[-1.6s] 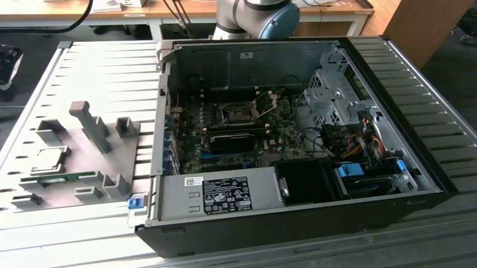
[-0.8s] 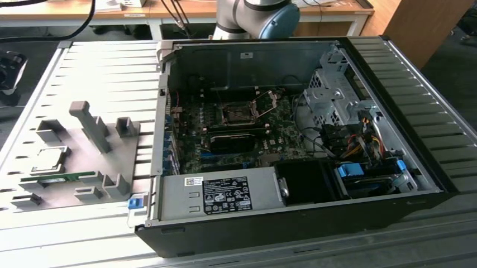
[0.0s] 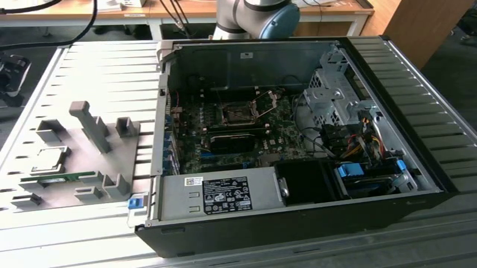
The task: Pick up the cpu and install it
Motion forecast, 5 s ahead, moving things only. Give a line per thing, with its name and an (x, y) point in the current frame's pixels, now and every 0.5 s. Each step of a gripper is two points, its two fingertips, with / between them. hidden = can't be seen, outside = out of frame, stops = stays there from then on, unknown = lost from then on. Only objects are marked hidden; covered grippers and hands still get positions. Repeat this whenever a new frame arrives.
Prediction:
gripper: (22, 115)/(22, 115) (26, 117)/(22, 117) (34, 119)/(19, 119) (42, 121)/(16, 121) (48, 123)/(13, 123) (51, 126)/(16, 126) (53, 128)/(18, 128) (56, 130)/(18, 130) (57, 132)/(20, 132) (58, 134)/(21, 134) (60, 136)/(23, 136)

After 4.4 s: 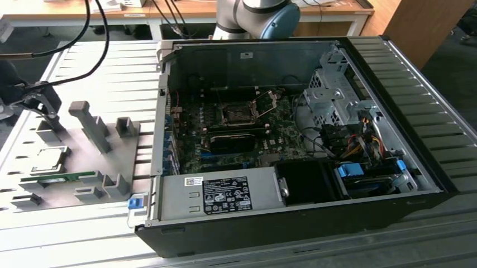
gripper: (58, 133)/(21, 134) (59, 135)/(23, 136) (61, 137)/(24, 138) (62, 140)/(23, 140) (61, 143)/(22, 144) (61, 147)/(21, 148) (60, 150)/(20, 151) (62, 152)/(23, 153) (63, 154)/(25, 154) stops

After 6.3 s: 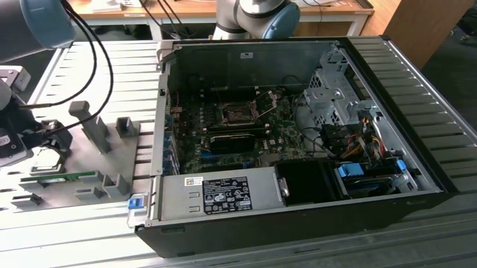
gripper: (68, 164)/(31, 165) (68, 166)/(32, 168) (67, 167)/(34, 169) (68, 167)/(34, 169) (66, 167)/(37, 169) (67, 167)/(37, 169) stops

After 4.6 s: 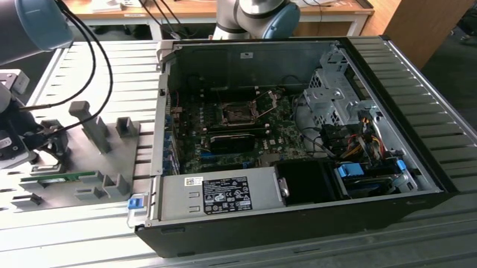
square silver CPU chip: (47, 159) (43, 155) (38, 151) (35, 148) (32, 145) (29, 142) (27, 141) (25, 139) (24, 138) stops
gripper: (65, 168)/(43, 170) (63, 165)/(40, 167) (57, 160)/(34, 162) (55, 158)/(31, 160) (51, 154)/(26, 156) (48, 151)/(24, 153) (47, 150)/(22, 151) (45, 148)/(20, 150) (44, 147)/(18, 148) stops

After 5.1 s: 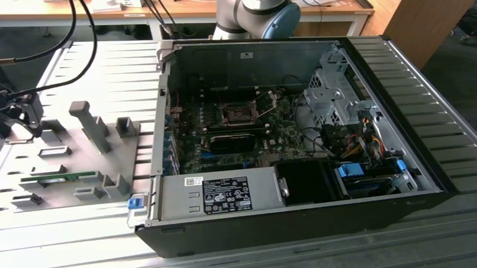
square silver CPU chip: (22, 136) (21, 135) (19, 133) (17, 130) (14, 127) (12, 124) (9, 121) (6, 118) (3, 115) (1, 112) (0, 109)
gripper: (42, 144)/(16, 146) (41, 143)/(15, 145) (40, 142)/(14, 144) (38, 141)/(11, 142) (35, 138)/(8, 139) (32, 135)/(5, 137) (30, 132)/(2, 134) (27, 130)/outside (24, 127)/outside (22, 125)/outside (20, 123)/outside

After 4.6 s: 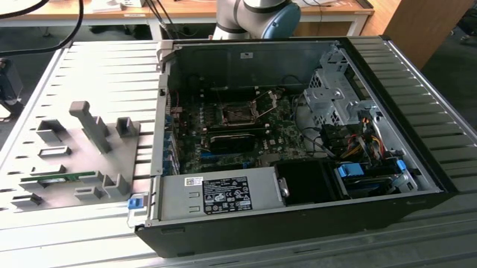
gripper: (22, 125)/outside (19, 122)/outside (16, 119)/outside (13, 116)/outside (10, 113)/outside (5, 109)/outside (1, 105)/outside outside outside outside outside

